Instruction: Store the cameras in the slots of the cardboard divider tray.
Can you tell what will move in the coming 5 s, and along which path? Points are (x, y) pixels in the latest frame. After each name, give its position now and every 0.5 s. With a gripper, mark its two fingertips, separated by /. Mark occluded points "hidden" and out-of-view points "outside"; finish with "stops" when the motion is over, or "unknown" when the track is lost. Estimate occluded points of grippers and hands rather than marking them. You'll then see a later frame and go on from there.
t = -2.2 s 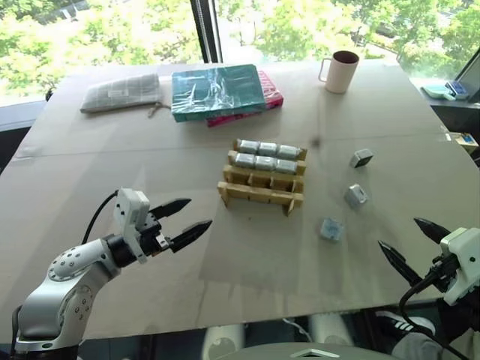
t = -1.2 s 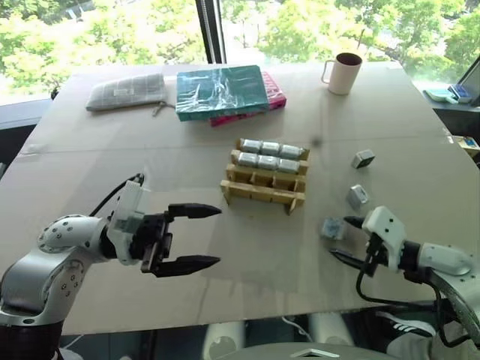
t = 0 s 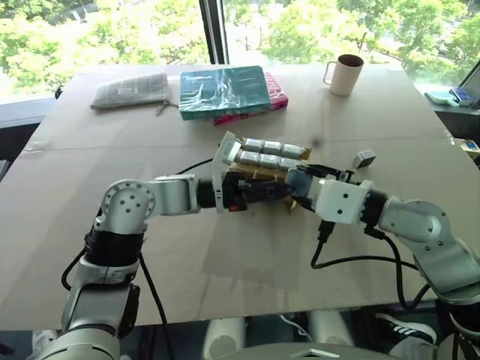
small silver camera: (299, 182) (278, 163) (256, 157) (247, 162) (246, 165) (244, 168) (245, 173) (246, 173) (246, 173) (249, 171) (252, 169)
left gripper: (293, 187)/(289, 191) (279, 166)/(278, 170) (255, 156)/(254, 164) (246, 156)/(243, 169) (244, 156)/(239, 173) (242, 157)/(236, 178) (239, 152)/(233, 183) (239, 157)/(239, 184) (250, 158)/(251, 178) (252, 159)/(254, 175) (254, 160)/(257, 173)
right gripper: (297, 166)/(289, 195) (310, 160)/(295, 195) (338, 161)/(311, 199) (350, 166)/(320, 203) (352, 171)/(321, 207) (354, 175)/(322, 211) (353, 175)/(322, 210) (354, 177)/(323, 211) (358, 184)/(325, 217) (361, 186)/(328, 219) (364, 189)/(331, 220)

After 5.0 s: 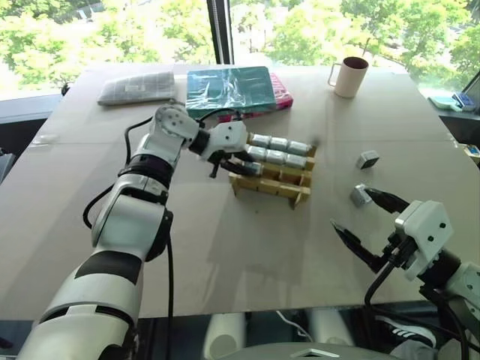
small silver camera: (252, 169) (251, 169) (250, 169) (249, 169) (247, 169) (245, 169) (241, 170) (240, 171) stops
small silver camera: (361, 196) (360, 196) (359, 196) (358, 194) (349, 187) (340, 180) (308, 163) (279, 162) (262, 165) (264, 173) (263, 176)
cardboard divider tray: (273, 170) (273, 170) (272, 170) (272, 170) (269, 170) (267, 170) (262, 171) stops
left gripper: (254, 160)/(257, 173) (250, 155)/(255, 171) (246, 148)/(254, 167) (240, 145)/(250, 169) (229, 163)/(238, 191) (218, 181)/(225, 214) (206, 194)/(216, 228) (195, 198)/(208, 230) (189, 201)/(204, 231) (189, 200)/(205, 230) (195, 198)/(210, 229)
right gripper: (364, 189)/(331, 220) (363, 189)/(330, 221) (360, 188)/(329, 220) (357, 186)/(328, 216) (350, 180)/(328, 203) (343, 174)/(329, 189) (312, 157)/(302, 170) (283, 157)/(273, 170) (265, 156)/(255, 173) (267, 154)/(254, 177) (302, 137)/(295, 166)

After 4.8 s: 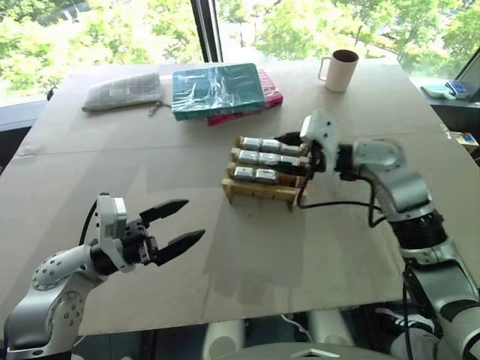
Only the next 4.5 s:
small silver camera with black face: hidden (353, 154) (352, 154) (343, 154) (341, 154) (335, 152) (323, 155) (301, 168) (286, 177) (285, 180)
left gripper: (189, 200)/(205, 230) (204, 195)/(218, 227) (212, 194)/(226, 229) (208, 196)/(224, 231) (207, 197)/(222, 231) (206, 199)/(221, 232) (209, 198)/(223, 232) stops
right gripper: (274, 138)/(267, 166) (346, 137)/(336, 167) (357, 141)/(348, 164) (351, 147)/(347, 158) (351, 140)/(344, 160) (341, 144)/(334, 158) (328, 148)/(320, 161) (307, 162)/(299, 175) (298, 168)/(289, 185) (320, 154)/(303, 186)

